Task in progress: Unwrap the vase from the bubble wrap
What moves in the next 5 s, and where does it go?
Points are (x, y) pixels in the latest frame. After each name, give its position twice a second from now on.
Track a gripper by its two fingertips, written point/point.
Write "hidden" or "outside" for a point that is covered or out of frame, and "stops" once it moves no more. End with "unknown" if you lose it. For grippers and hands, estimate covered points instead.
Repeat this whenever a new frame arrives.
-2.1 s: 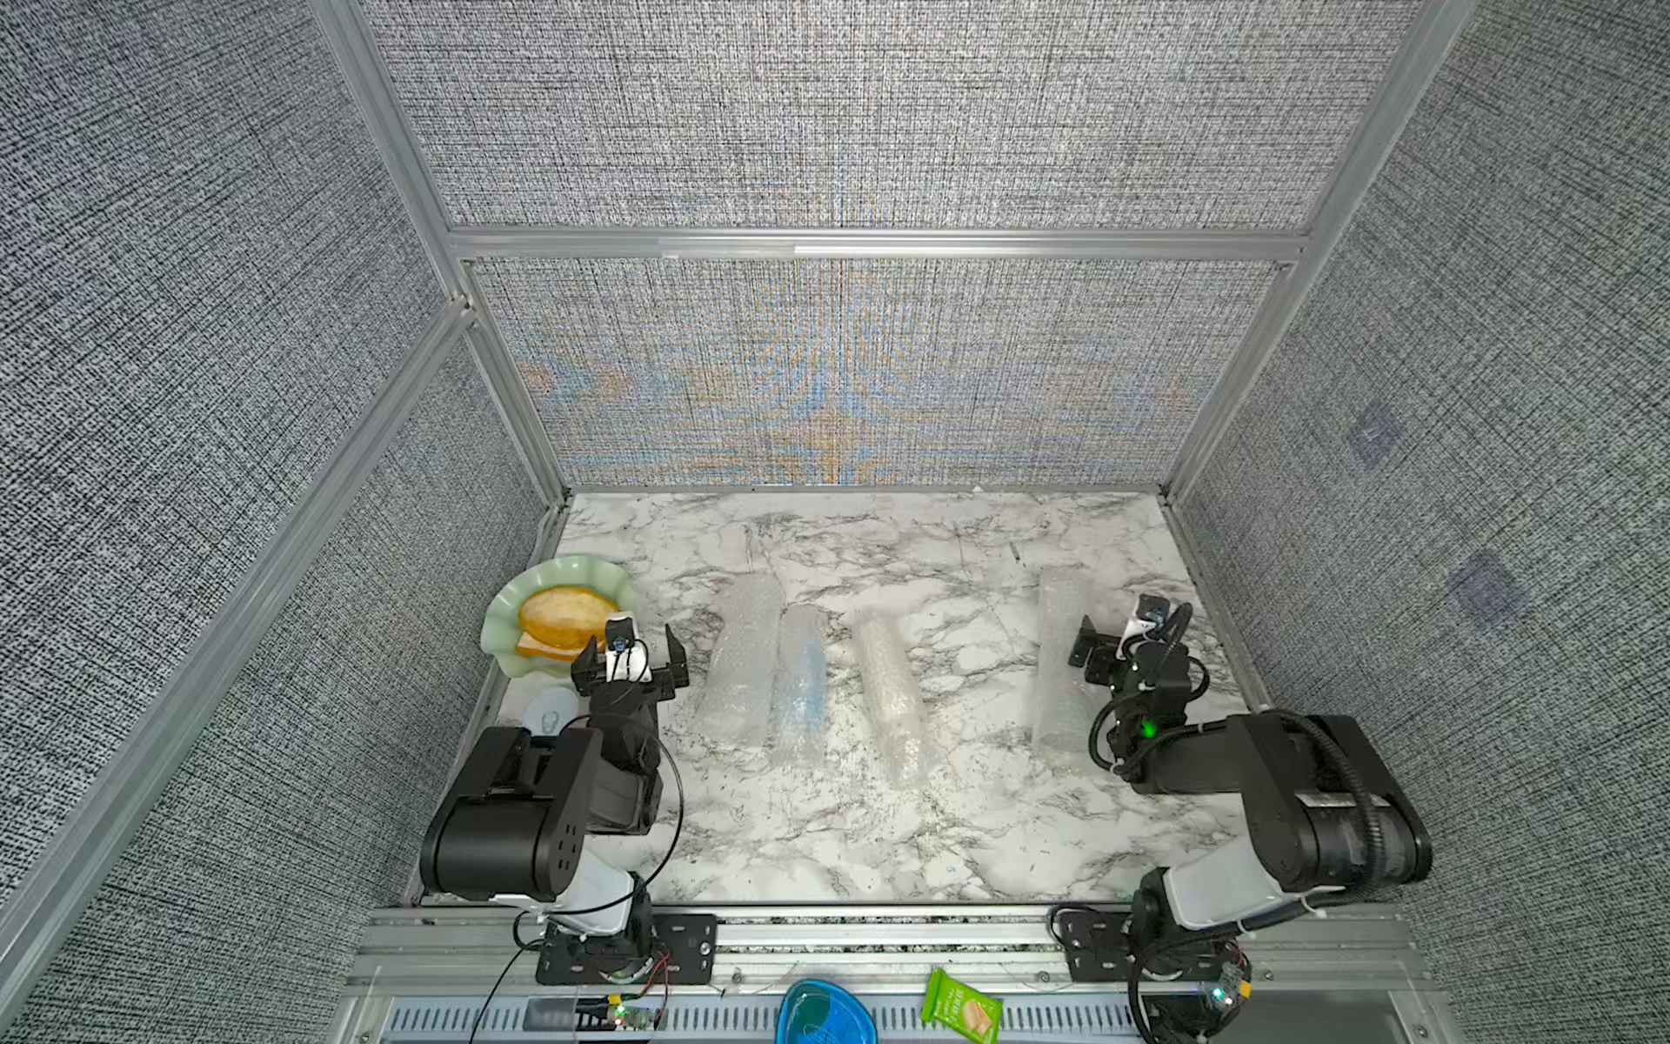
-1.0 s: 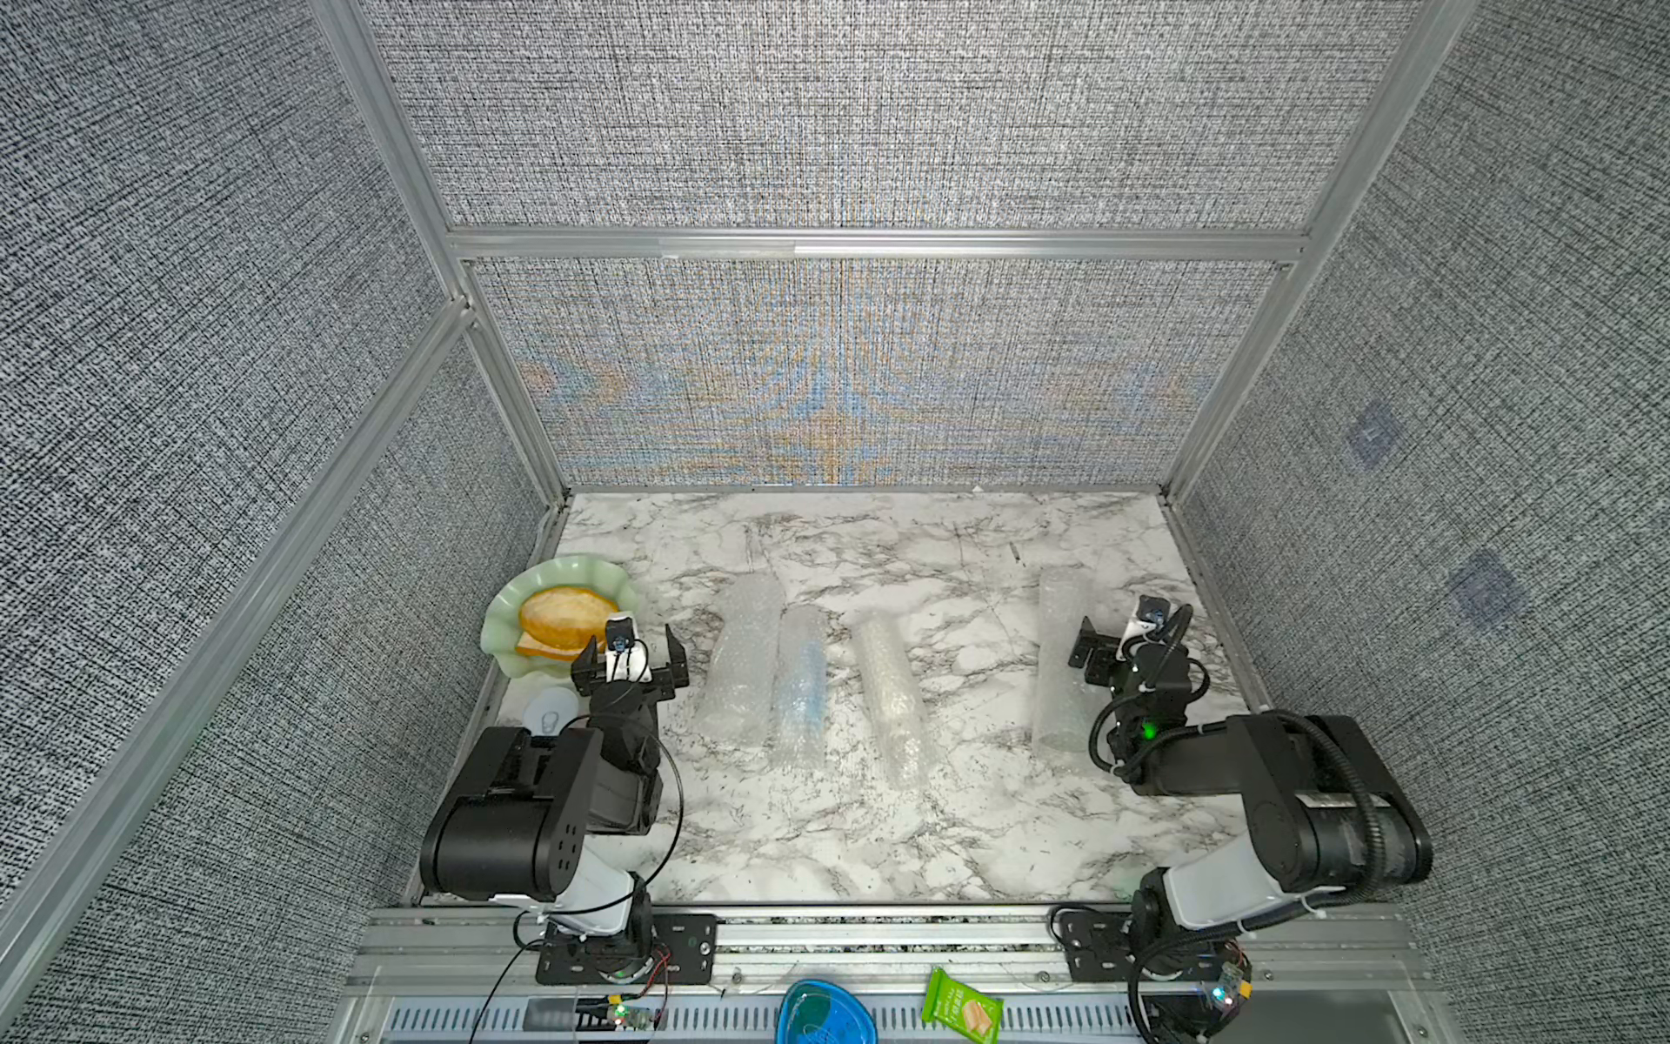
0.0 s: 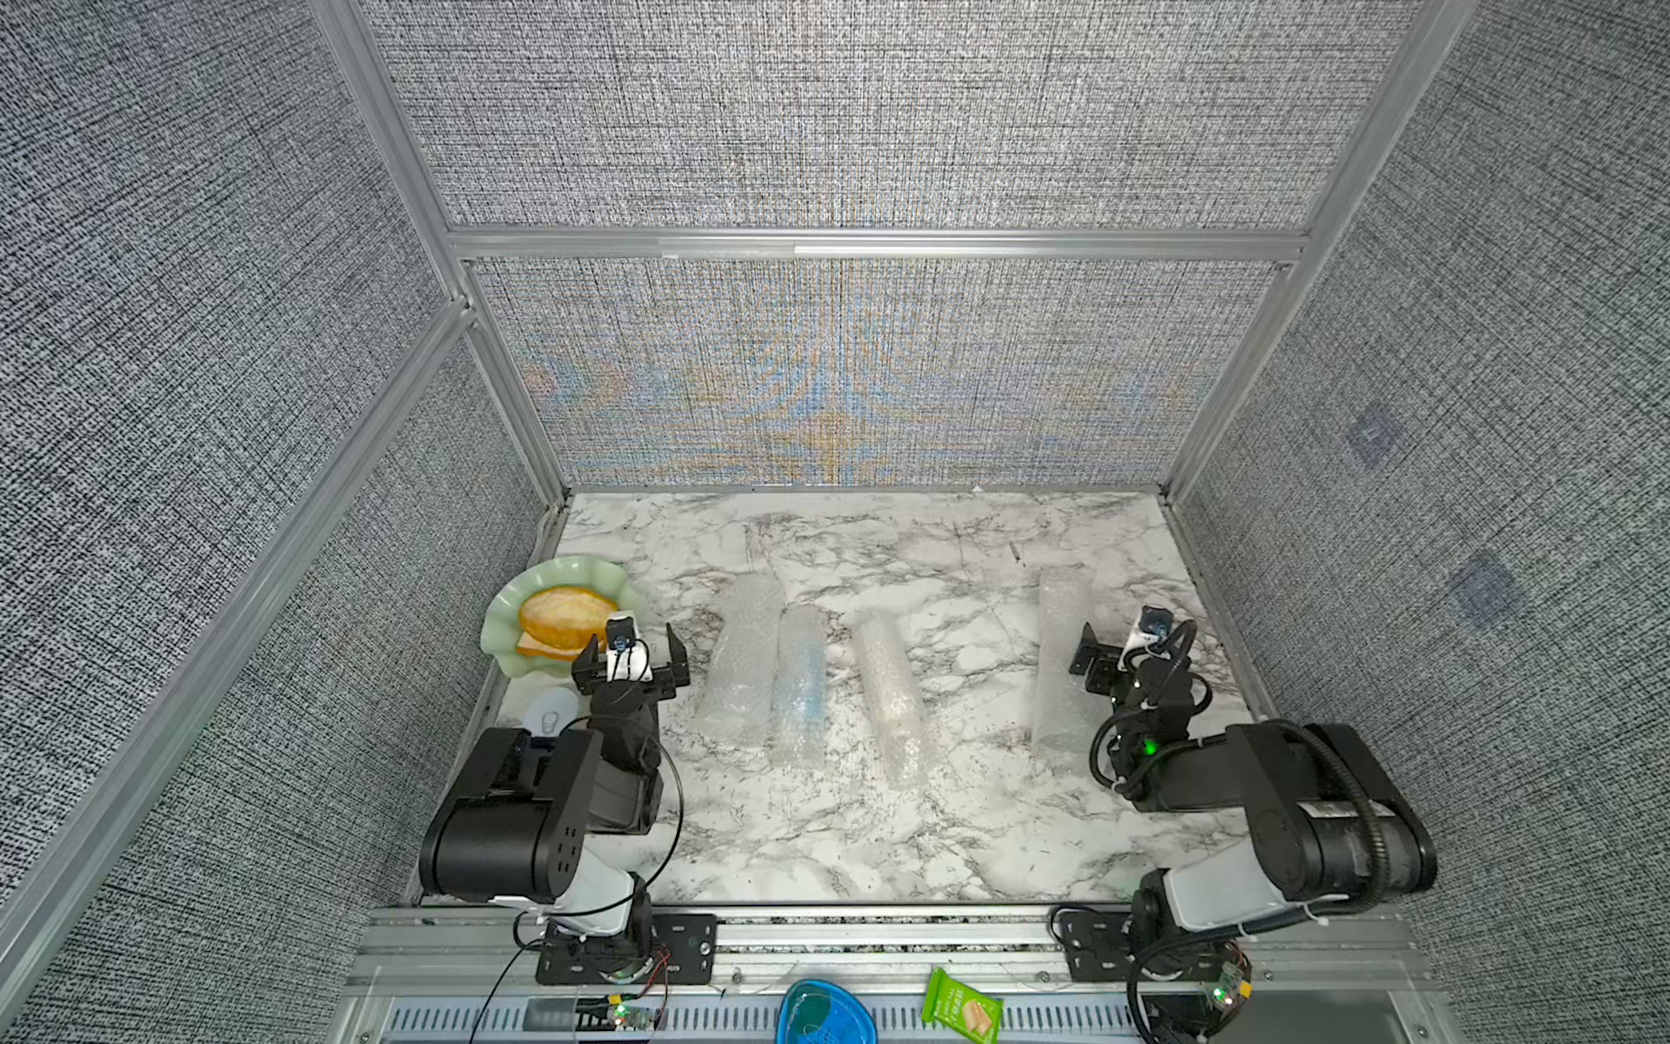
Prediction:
clear bubble-wrapped vase: (1067, 658) (1067, 658) (1067, 658) (1067, 658) (1067, 658) (1067, 658) (1067, 658) (1067, 658) (1067, 658) (1065, 663) (1002, 645)
left gripper: (590, 637)/(668, 624) (580, 618)/(659, 601) (573, 591)/(651, 568) (601, 572)/(667, 552) (658, 587)/(696, 564) (718, 622)/(725, 586) (765, 642)/(765, 611) (791, 655)/(793, 624) (801, 655)/(804, 629) (806, 655)/(809, 632) (817, 652)/(817, 637)
right gripper: (1085, 624)/(1158, 637) (1101, 619)/(1186, 631) (1120, 605)/(1207, 626) (1134, 587)/(1212, 623) (1098, 587)/(1148, 626) (1031, 600)/(1039, 635) (1002, 608)/(1002, 652) (1033, 655)/(1106, 668) (1023, 679)/(1117, 697) (1036, 679)/(1099, 689) (976, 660)/(986, 671)

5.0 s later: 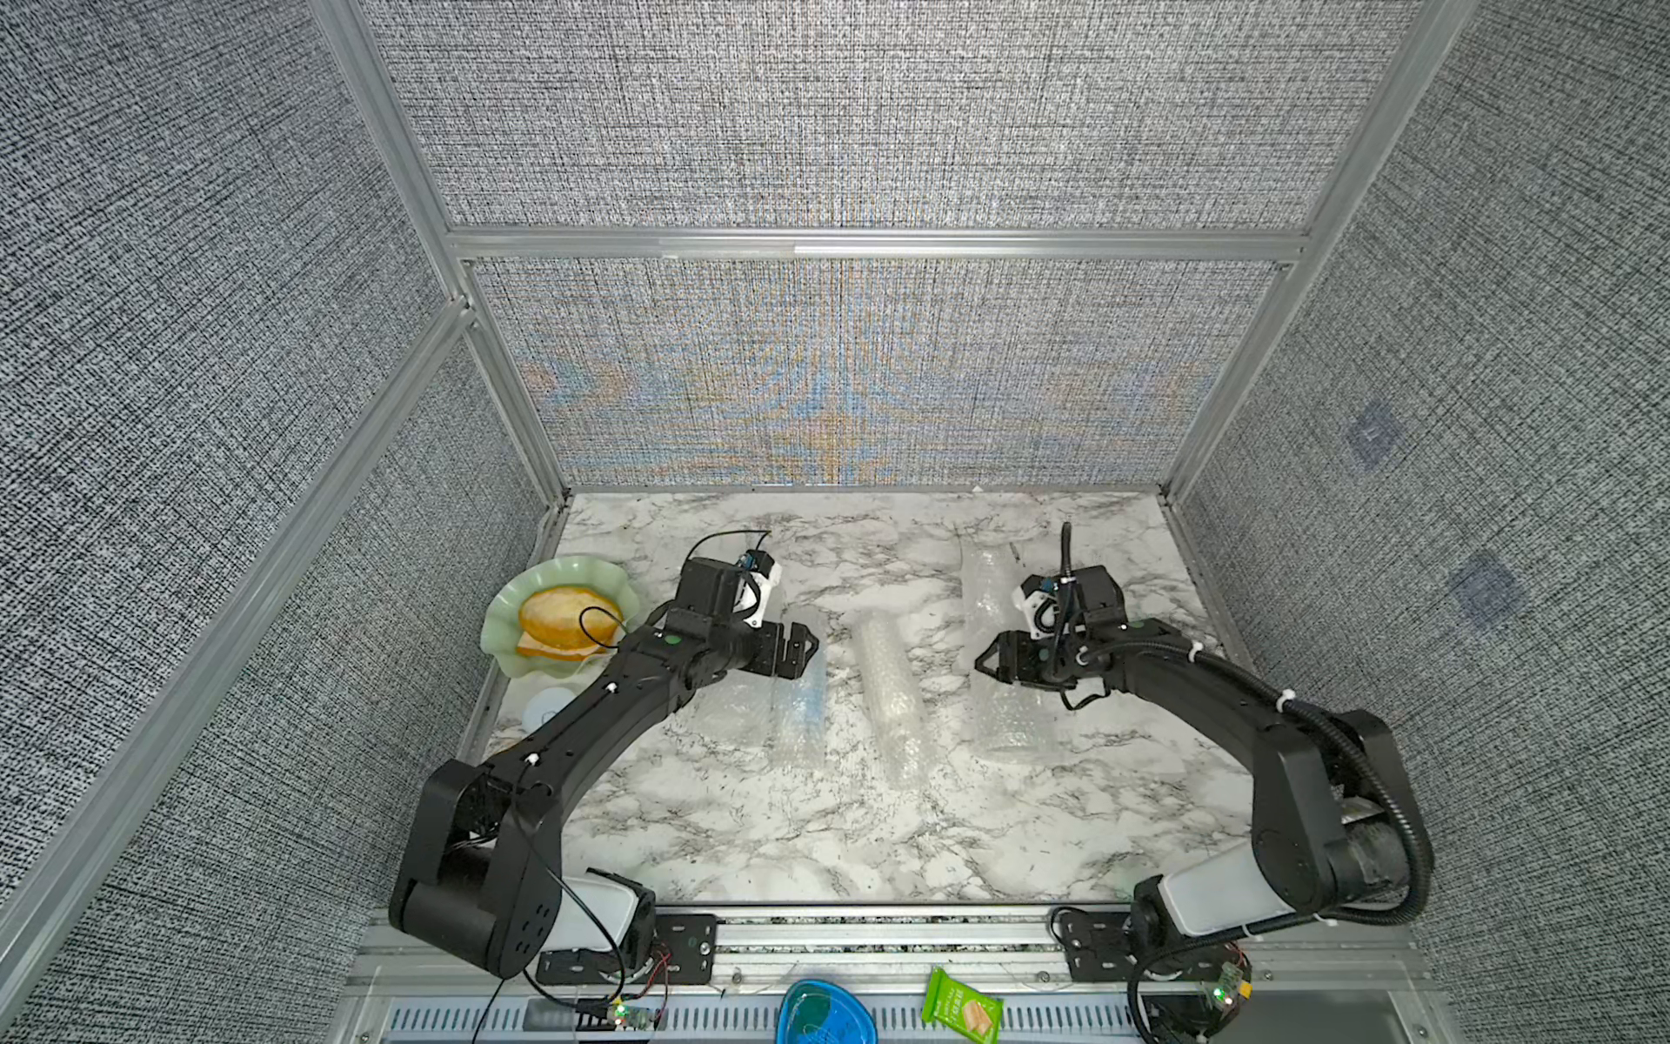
clear bubble-wrapped vase: (1002, 645) (973, 663) (978, 665) (982, 666) (986, 666) (971, 674) stops
left gripper: (817, 652)/(817, 637) (825, 650)/(825, 639) (825, 648)/(825, 638) (828, 648)/(828, 637) (836, 650)/(836, 639) (883, 659)/(883, 649) (894, 659)/(894, 649) (894, 648)/(894, 634) (907, 641)/(907, 626) (929, 636)/(929, 625) (950, 635)/(950, 628)
right gripper: (976, 660)/(986, 671) (950, 660)/(958, 671) (945, 670)/(974, 671) (949, 674)/(982, 676) (965, 669)/(979, 689) (949, 680)/(954, 688) (952, 679)/(959, 699) (941, 696)/(953, 732) (947, 709)/(959, 737) (962, 710)/(968, 722) (954, 713)/(959, 718)

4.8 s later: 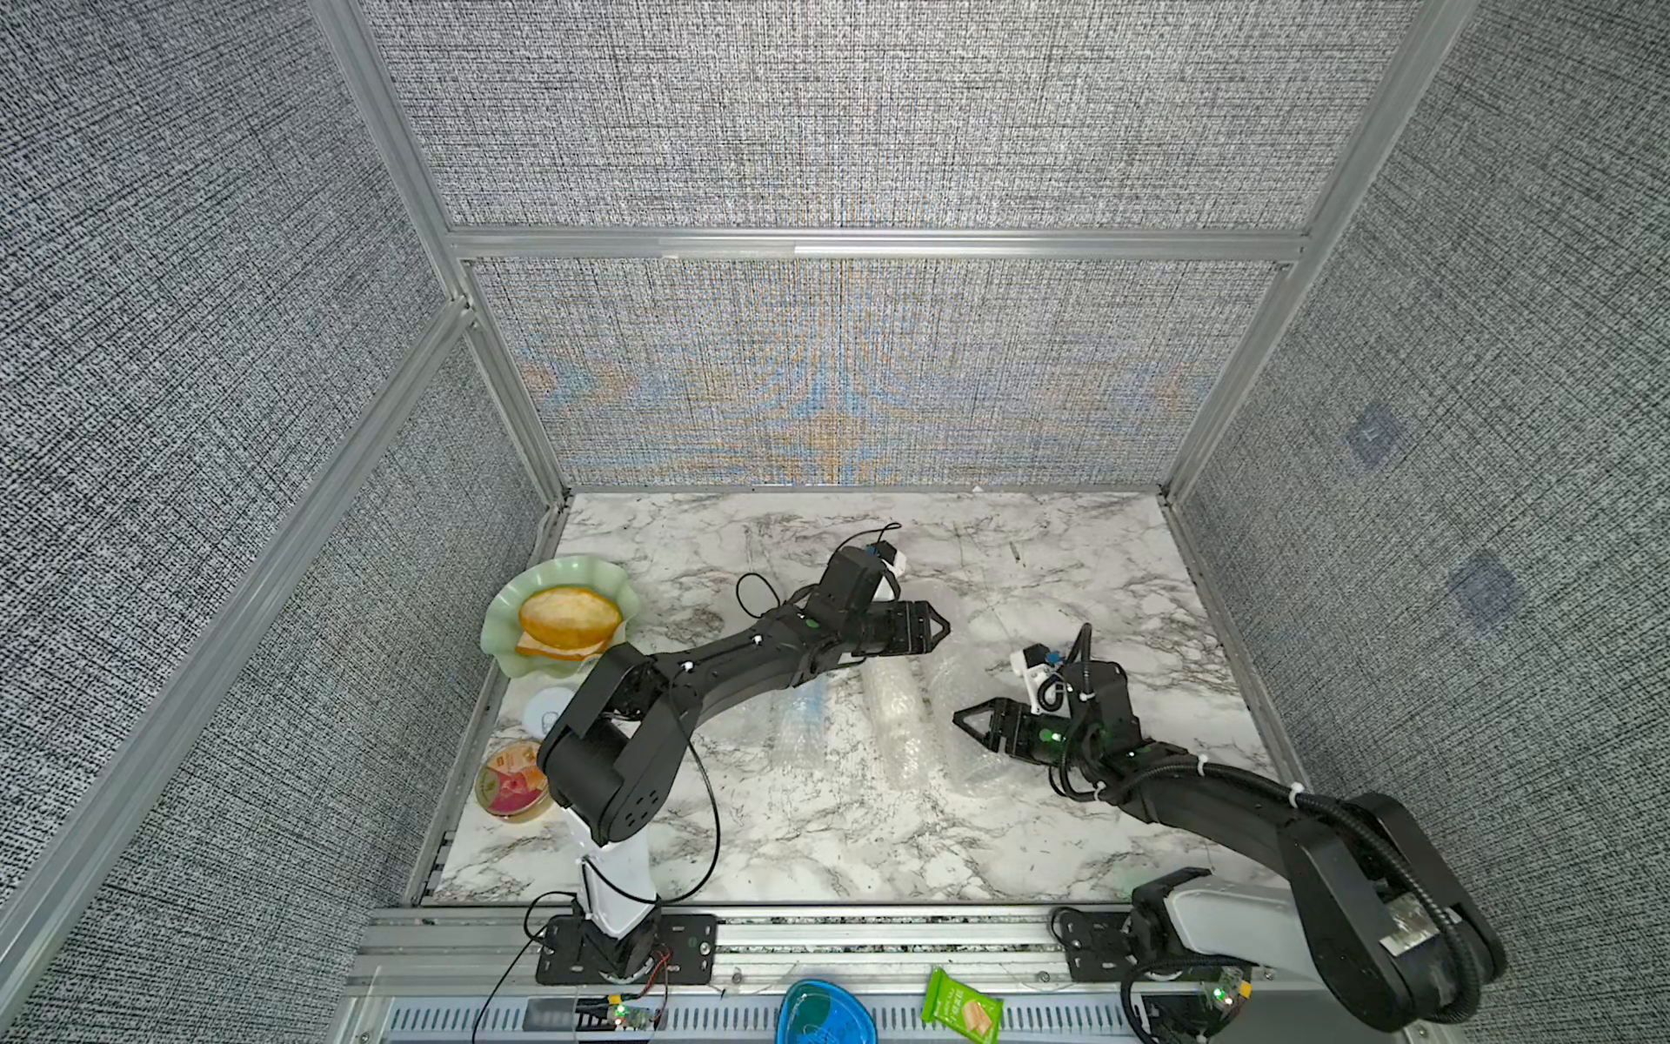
left gripper: (950, 632)/(950, 624) (950, 641)/(950, 635) (956, 646)/(956, 641) (960, 641)/(960, 636) (960, 623)/(960, 618) (971, 604)/(971, 599) (975, 594)/(975, 589) (978, 597)/(978, 589) (1001, 587)/(1001, 579) (1001, 587)/(1001, 579) (967, 613)/(967, 606)
right gripper: (950, 715)/(955, 720) (959, 710)/(964, 715) (963, 705)/(968, 710) (960, 701)/(965, 706) (950, 701)/(953, 708) (943, 706)/(950, 727) (961, 689)/(975, 733) (997, 694)/(1010, 748) (1027, 688)/(1035, 745) (1028, 685)/(1038, 741) (987, 663)/(1008, 706)

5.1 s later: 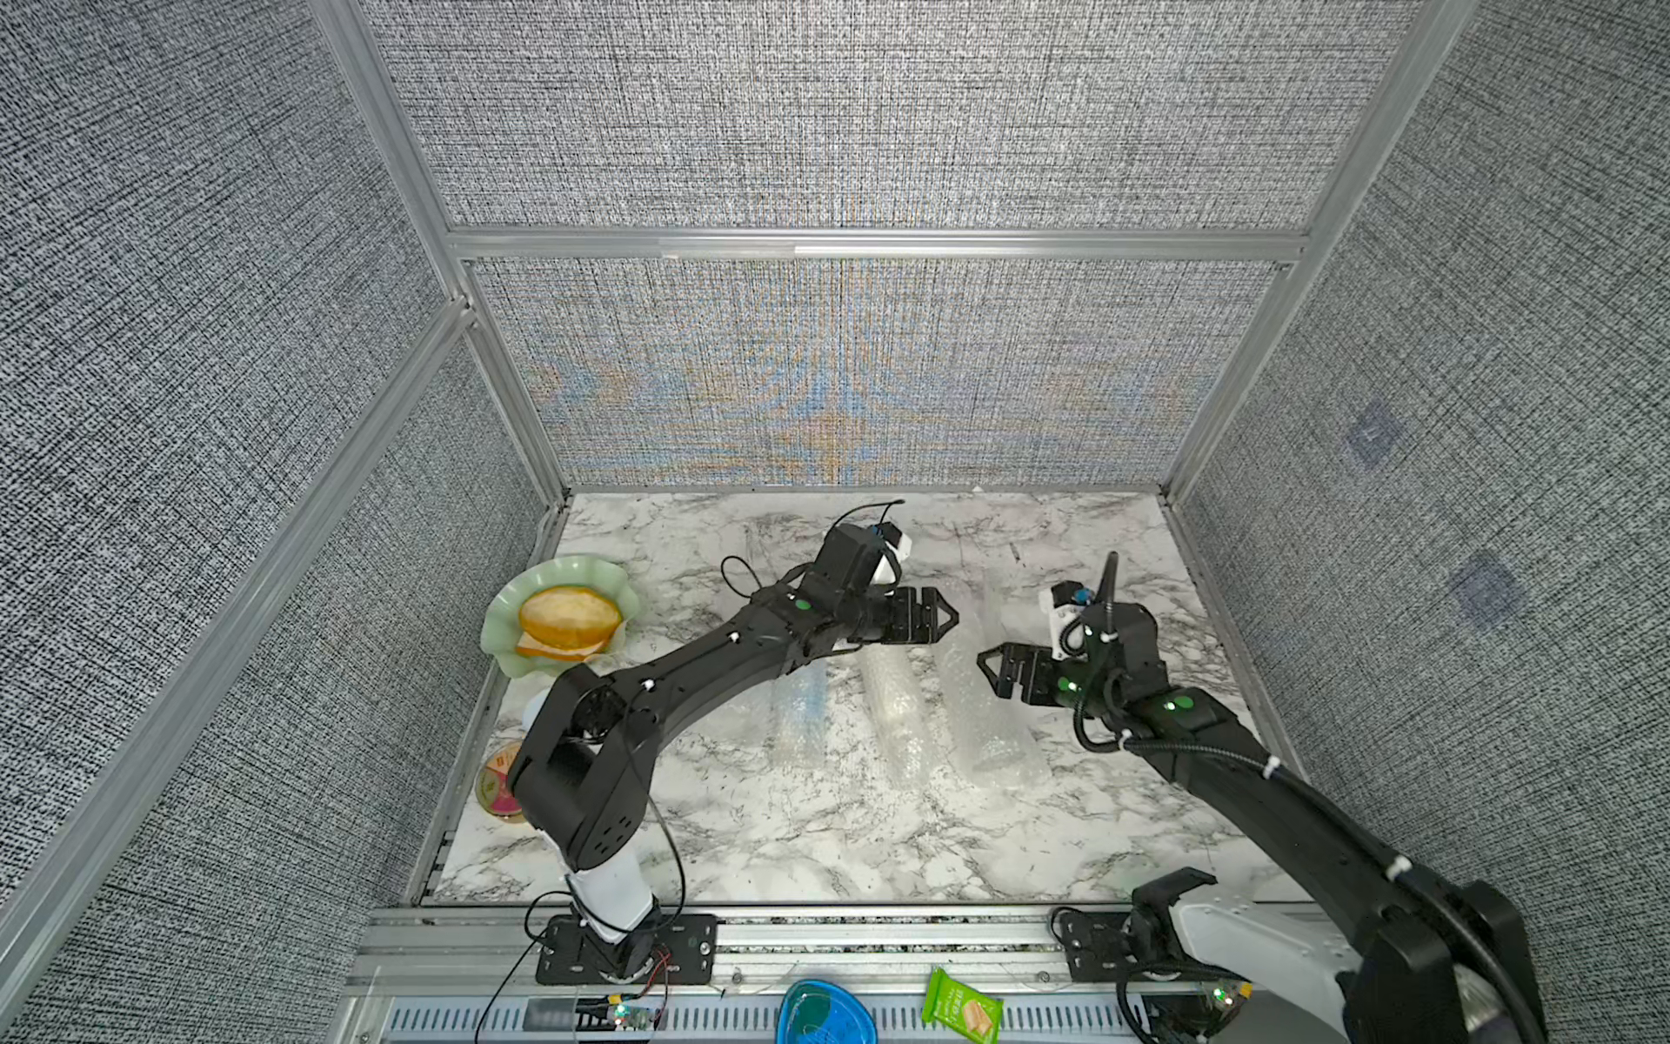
left gripper: (958, 621)/(958, 613) (916, 650)/(916, 642) (885, 655)/(885, 647) (879, 647)/(879, 639) (889, 645)/(889, 637) (896, 648)/(896, 640) (899, 651)/(899, 643) (900, 656)/(900, 648) (902, 661)/(902, 653) (918, 665)/(918, 657) (949, 673)/(949, 667)
right gripper: (976, 655)/(999, 694) (952, 637)/(960, 671) (924, 634)/(939, 671) (916, 645)/(943, 672) (940, 662)/(1001, 659) (952, 647)/(1019, 664) (949, 634)/(1024, 658) (946, 645)/(1024, 658) (952, 647)/(1024, 665) (965, 636)/(1028, 673) (976, 633)/(1031, 682)

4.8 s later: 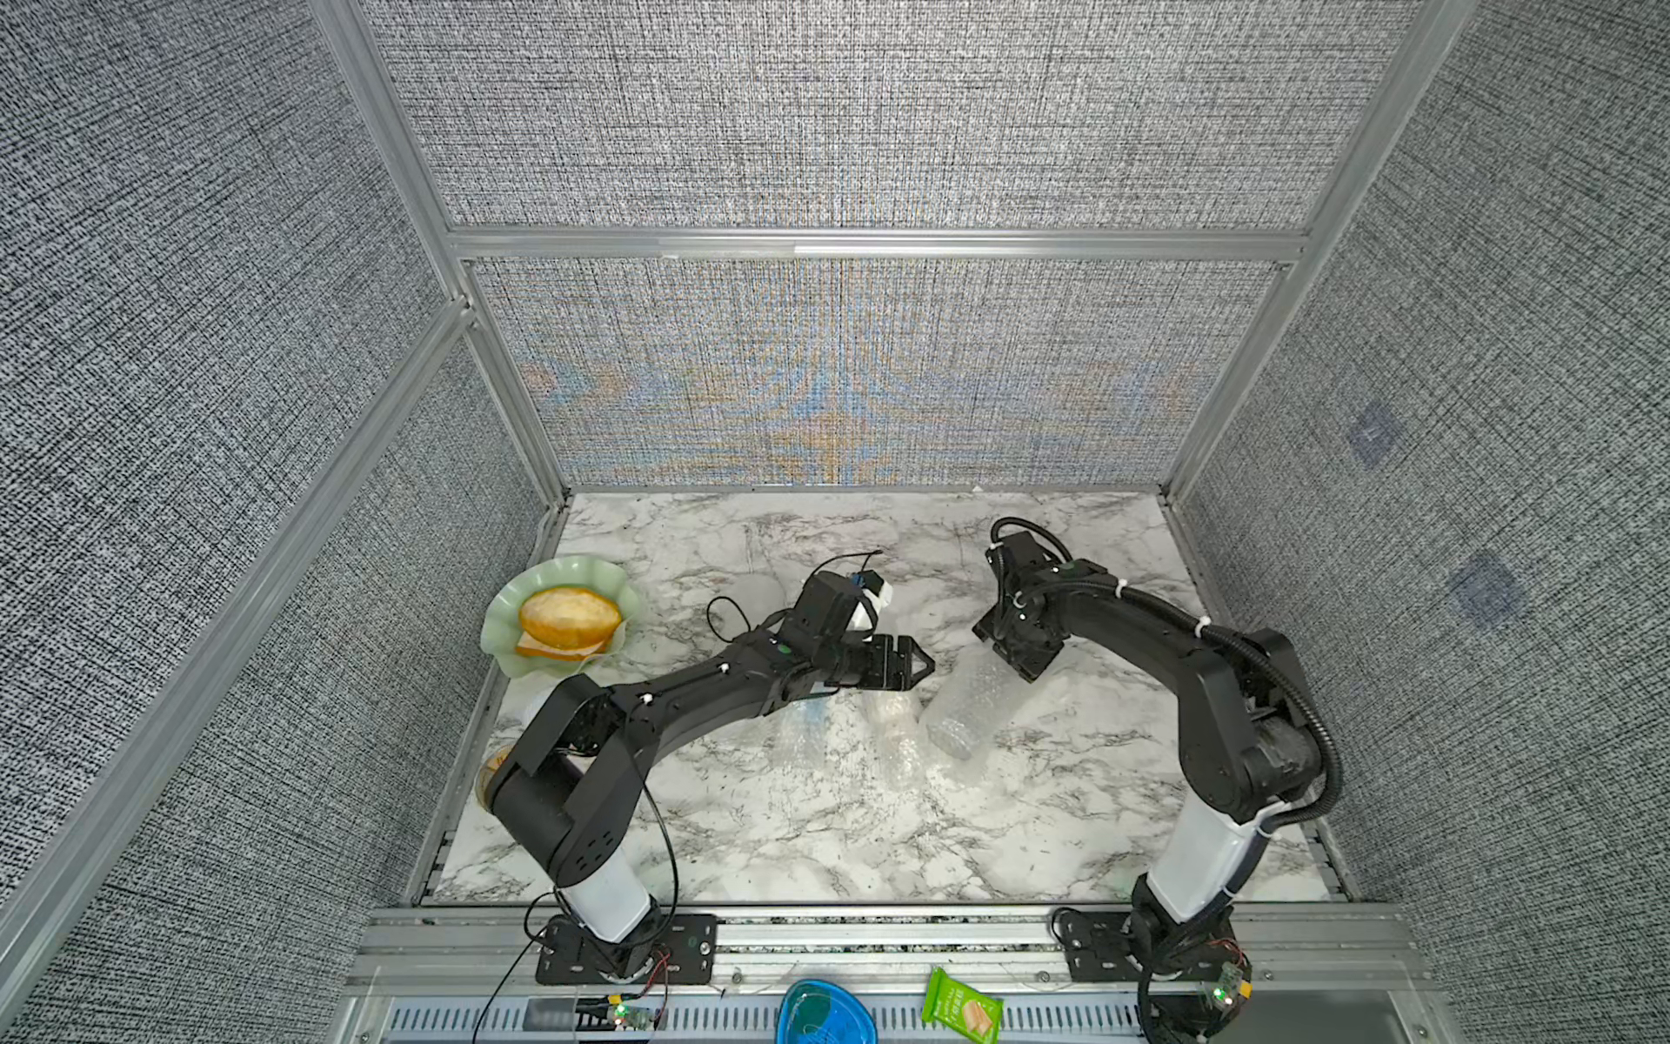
left gripper: (934, 668)/(934, 660) (971, 681)/(971, 676) (973, 683)/(973, 678) (976, 684)/(976, 679) (978, 684)/(978, 679) (973, 686)/(973, 681) (984, 688)/(984, 683) (995, 708)/(995, 703) (1001, 731)/(1001, 725) (1010, 731)/(986, 707) (990, 704)/(945, 673)

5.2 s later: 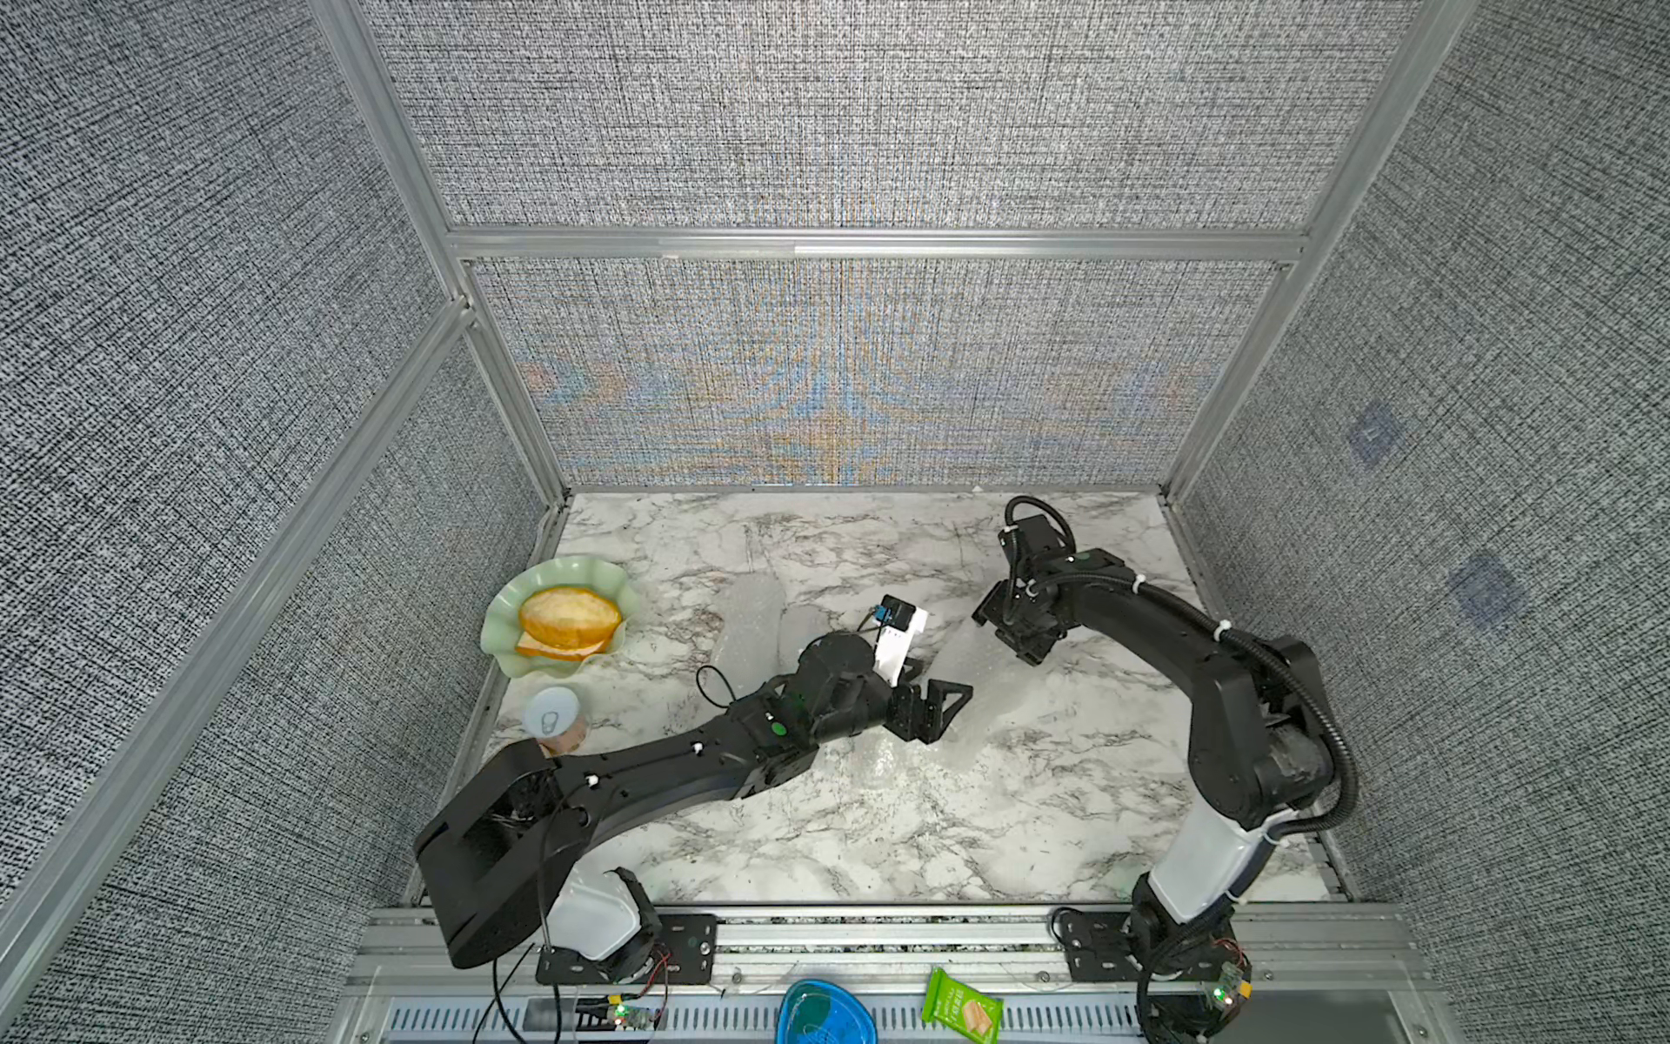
clear bubble-wrapped vase: (986, 671) (988, 668) (984, 666) (980, 665) (975, 663) (969, 658) (960, 649) (946, 641) stops
left gripper: (973, 689)/(924, 660) (986, 684)/(942, 666) (996, 702)/(954, 677) (994, 702)/(952, 677) (990, 698)/(949, 674) (986, 695)/(944, 672) (982, 690)/(940, 667) (971, 675)/(942, 649) (953, 656)/(946, 626) (915, 626)/(914, 600) (882, 621)/(880, 600)
right gripper: (976, 616)/(1036, 663) (1017, 609)/(1079, 667) (1045, 652)/(1112, 712) (1034, 663)/(1092, 715) (1019, 663)/(1061, 706) (1011, 666)/(1041, 696) (1028, 649)/(1057, 678) (1025, 635)/(1059, 666) (997, 619)/(1025, 642) (948, 614)/(979, 630) (915, 619)/(962, 640)

